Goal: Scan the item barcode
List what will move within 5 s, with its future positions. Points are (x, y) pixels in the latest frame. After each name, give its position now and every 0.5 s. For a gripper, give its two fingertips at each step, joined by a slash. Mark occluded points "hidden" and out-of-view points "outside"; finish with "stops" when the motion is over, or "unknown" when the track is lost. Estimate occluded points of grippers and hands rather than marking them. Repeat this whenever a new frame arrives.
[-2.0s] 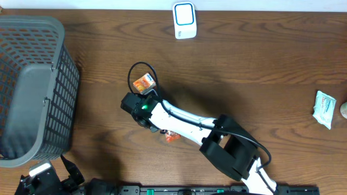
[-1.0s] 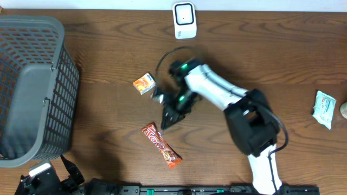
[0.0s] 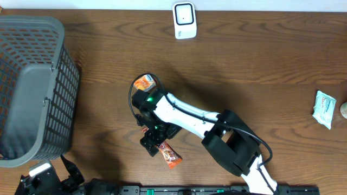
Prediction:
red-orange candy bar: (162, 145) (161, 141) (161, 136) (164, 130) (167, 125) (166, 128) (166, 132) (165, 134) (165, 135) (165, 135) (164, 131)
robot's right gripper: (152, 156)/(170, 139) (165, 150)/(166, 150) (159, 151)/(159, 151) (167, 117)/(167, 117) (167, 131)/(167, 131) (164, 122)/(178, 119) (164, 121)/(184, 110) (149, 143)/(169, 126) (156, 145)/(170, 133) (174, 139)/(174, 139) (164, 146)/(164, 146)

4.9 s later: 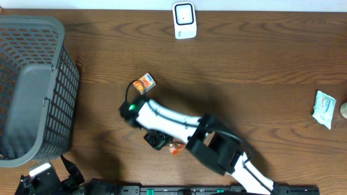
red-orange candy bar: (165, 135) (160, 115) (171, 112) (170, 115) (170, 115) (170, 115) (170, 115) (171, 114) (167, 123) (173, 120) (173, 117)
robot's right gripper: (170, 144)/(170, 144) (163, 125)/(163, 125) (173, 123)/(173, 123) (163, 118)/(176, 122) (171, 106)/(190, 110) (166, 117)/(188, 110) (161, 124)/(182, 112) (169, 119)/(174, 116) (166, 132)/(166, 132) (171, 126)/(171, 126) (169, 121)/(169, 121)

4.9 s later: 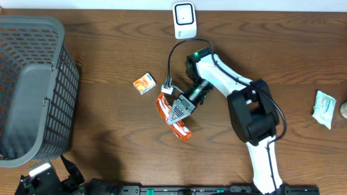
red-orange candy bar: (173, 118) (175, 113) (179, 82) hidden hidden (196, 13) (200, 17) (224, 33) hidden hidden (337, 108)
robot's right gripper: (169, 123)/(169, 123) (170, 120)/(170, 120) (174, 103)/(174, 103) (196, 35)/(196, 35) (199, 2)/(199, 2) (197, 9)/(197, 9) (200, 14)/(200, 14) (218, 32)/(218, 32) (290, 63)/(290, 63) (333, 95)/(334, 95) (321, 85)/outside

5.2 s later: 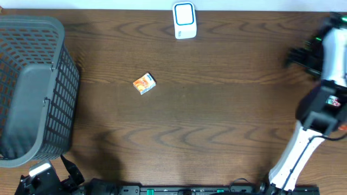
small orange and white packet: (144, 83) (144, 83) (144, 83) (144, 83) hidden hidden (155, 84) (155, 84) (160, 86) (166, 89) (180, 90)
robot's right gripper: (283, 68)/(307, 78) (177, 65)/(185, 62) (134, 71)/(134, 71) (136, 85)/(136, 85) (156, 96)/(156, 96) (143, 80)/(166, 67) (139, 78)/(162, 69) (143, 82)/(166, 76) (147, 88)/(165, 83) (156, 92)/(171, 88) (176, 96)/(189, 94)

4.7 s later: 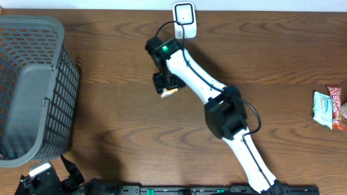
small orange and white packet: (168, 90) (188, 90) (187, 89) (180, 88) (176, 73) (174, 42) hidden hidden hidden (180, 2) hidden
robot's right gripper: (162, 93)/(176, 89) (185, 95)/(198, 94) (186, 93)/(198, 93) (176, 90)/(186, 92) (171, 75)/(181, 77) (167, 49)/(177, 46) (175, 4)/outside outside outside (174, 4)/(185, 0) outside

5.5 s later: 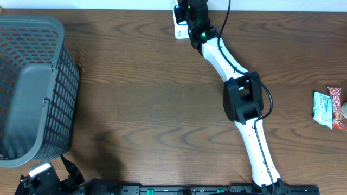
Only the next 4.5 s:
small orange and white packet: hidden (180, 6) (165, 14) (149, 20) stops
robot's right gripper: outside (180, 1)/(181, 1) (180, 6)/(182, 5) outside (149, 22)/(169, 4) (131, 24)/(150, 7) (136, 15)/(156, 1) (144, 10)/(148, 8) (148, 13)/(148, 12) (149, 22)/(150, 21)

